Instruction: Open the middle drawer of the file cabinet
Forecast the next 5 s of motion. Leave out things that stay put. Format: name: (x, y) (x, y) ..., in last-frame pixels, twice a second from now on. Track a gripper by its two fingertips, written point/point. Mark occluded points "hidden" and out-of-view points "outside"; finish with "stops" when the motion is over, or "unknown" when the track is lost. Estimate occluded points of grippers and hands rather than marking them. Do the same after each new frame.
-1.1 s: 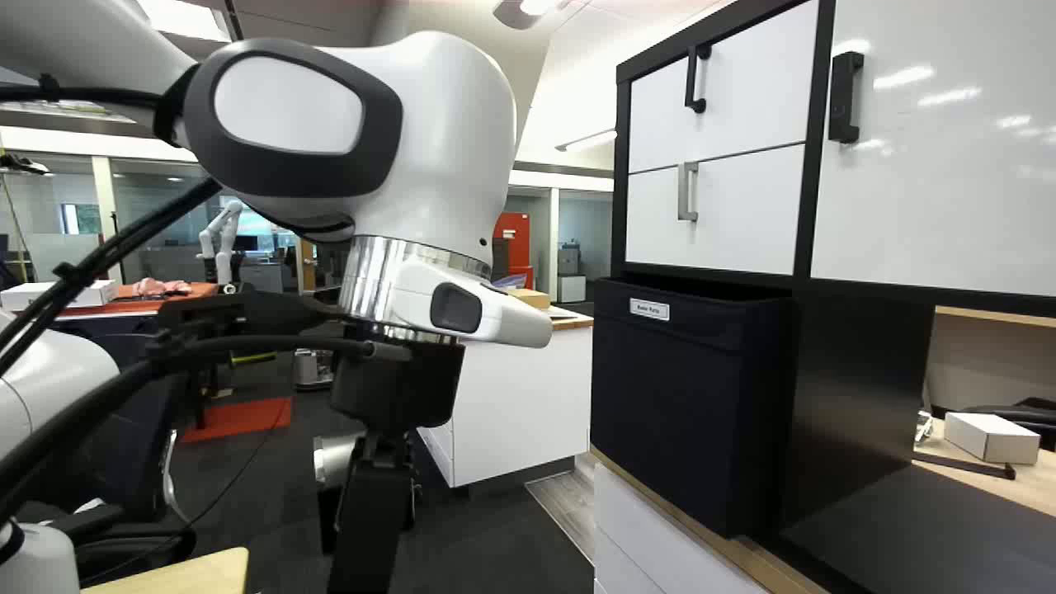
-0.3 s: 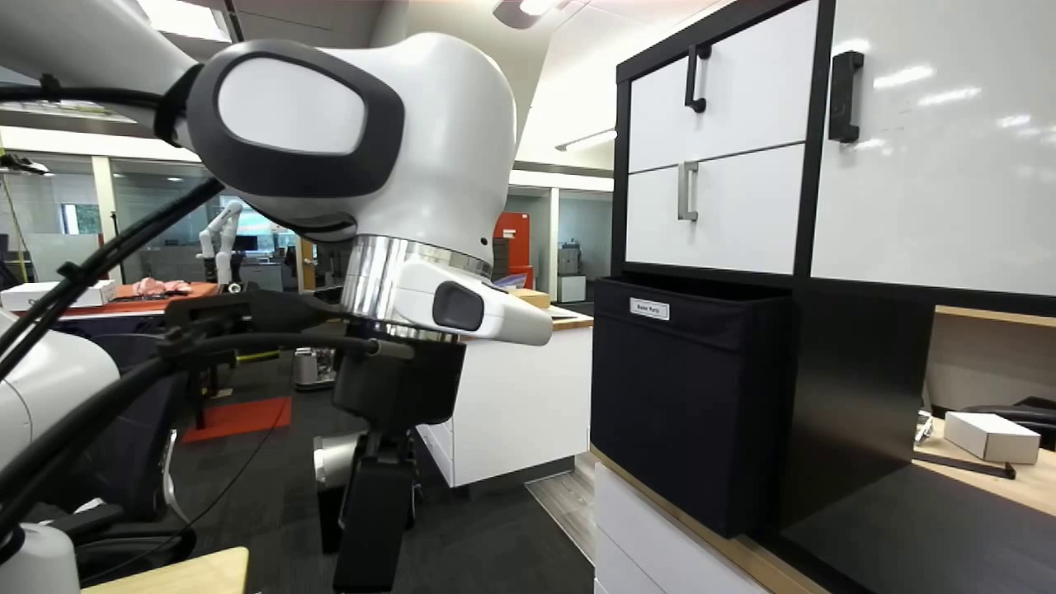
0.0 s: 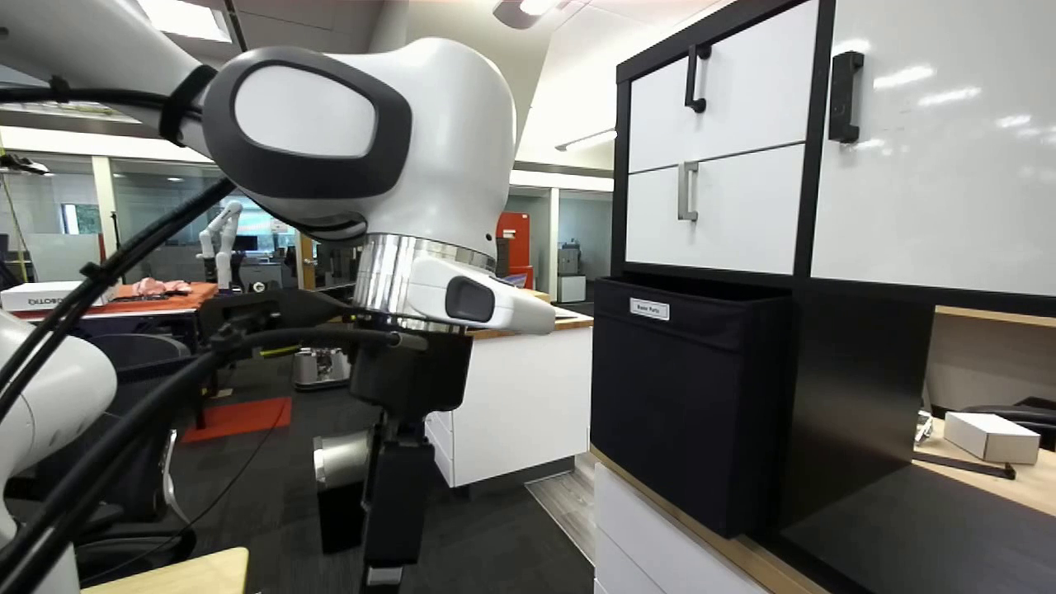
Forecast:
gripper: outside/(375, 542) (446, 524)/(426, 473) (506, 429)/(472, 400) (555, 338)/(515, 327) (577, 283)/(539, 278) (583, 273)/(548, 267) (585, 275)/(550, 269) (610, 246)/(572, 244) (642, 223)/(601, 224) (680, 213)/(637, 215) (700, 205)/(656, 207)

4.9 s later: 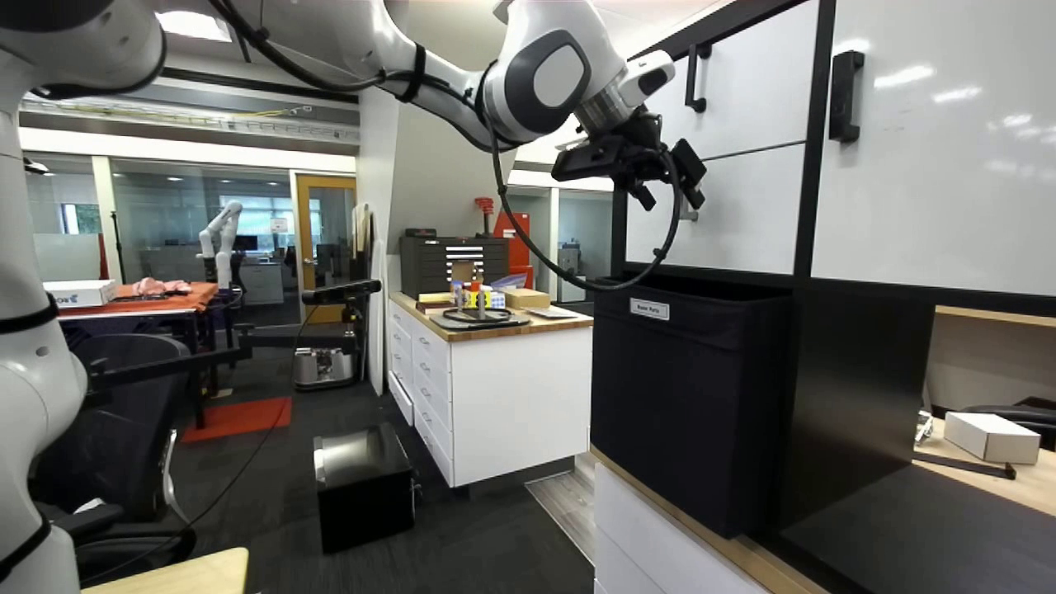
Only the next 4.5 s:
white drawer with silver handle: (711, 213) (711, 213) (711, 213) (711, 213) (702, 211) (688, 208) (672, 207) (667, 206) stops
gripper: (699, 205)/(654, 208) (693, 210)/(665, 211) (690, 210)/(682, 211) (689, 210)/(682, 211) (673, 209)/(666, 209) (640, 207)/(634, 208) (609, 211)/(603, 211) (572, 317)/(567, 314) (538, 380)/(534, 376) (508, 384)/(498, 373)

